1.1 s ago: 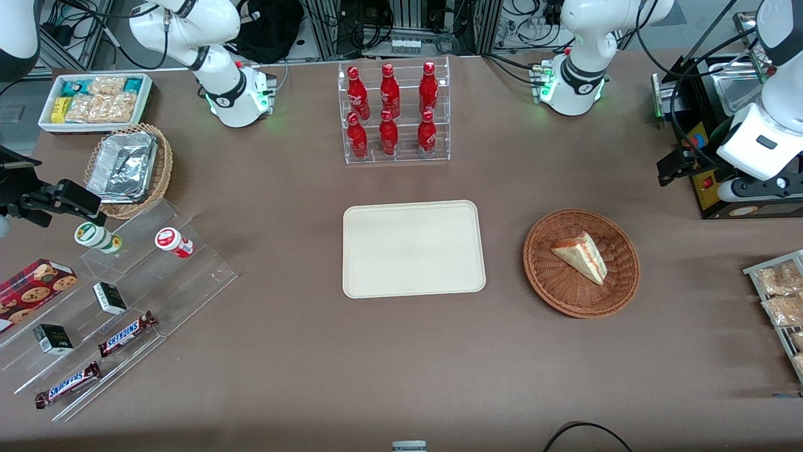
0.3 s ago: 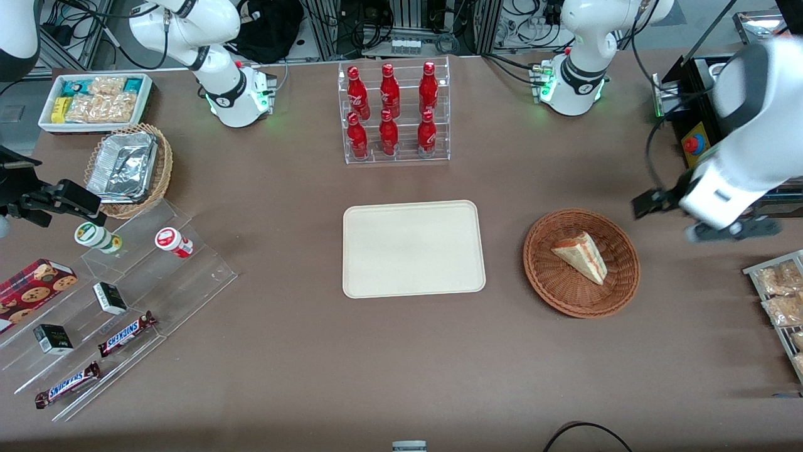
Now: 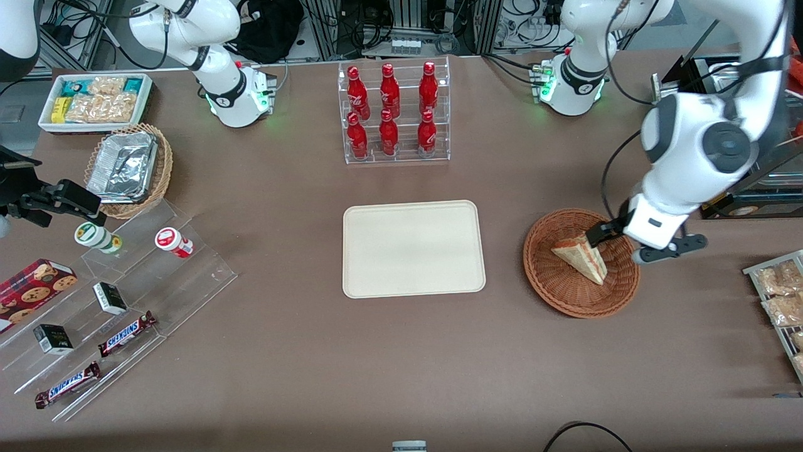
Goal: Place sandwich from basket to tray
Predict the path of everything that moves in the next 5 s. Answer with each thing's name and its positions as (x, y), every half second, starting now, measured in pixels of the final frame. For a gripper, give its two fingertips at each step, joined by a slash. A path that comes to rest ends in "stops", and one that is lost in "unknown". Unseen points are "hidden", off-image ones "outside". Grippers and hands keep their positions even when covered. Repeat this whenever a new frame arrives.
triangular sandwich: (581, 256) (581, 256) (581, 256) (581, 256) (582, 259) (582, 255) (533, 250) (454, 249) (416, 247) stops
gripper: (594, 244)/(631, 234) (584, 250)/(607, 228) (581, 254)/(598, 227) (575, 258)/(591, 232) (574, 255)/(583, 240) (583, 250)/(588, 243) (527, 228)/(532, 224) (435, 221)/(440, 219) (411, 227)/(416, 226) (409, 229)/(422, 227) (398, 229)/(432, 222)

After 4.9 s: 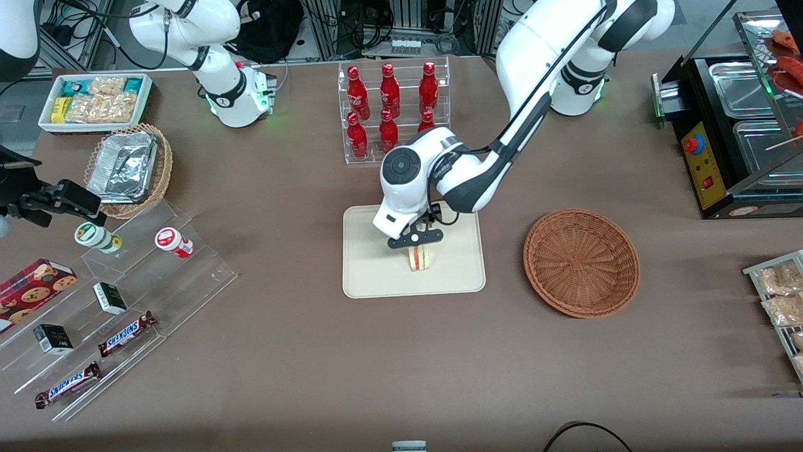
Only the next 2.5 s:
gripper: (398, 230)/(429, 224) (426, 225)/(463, 211) (519, 217)/(562, 200) (612, 184)/(661, 175) (659, 162)/(712, 156) (663, 169)/(716, 164)

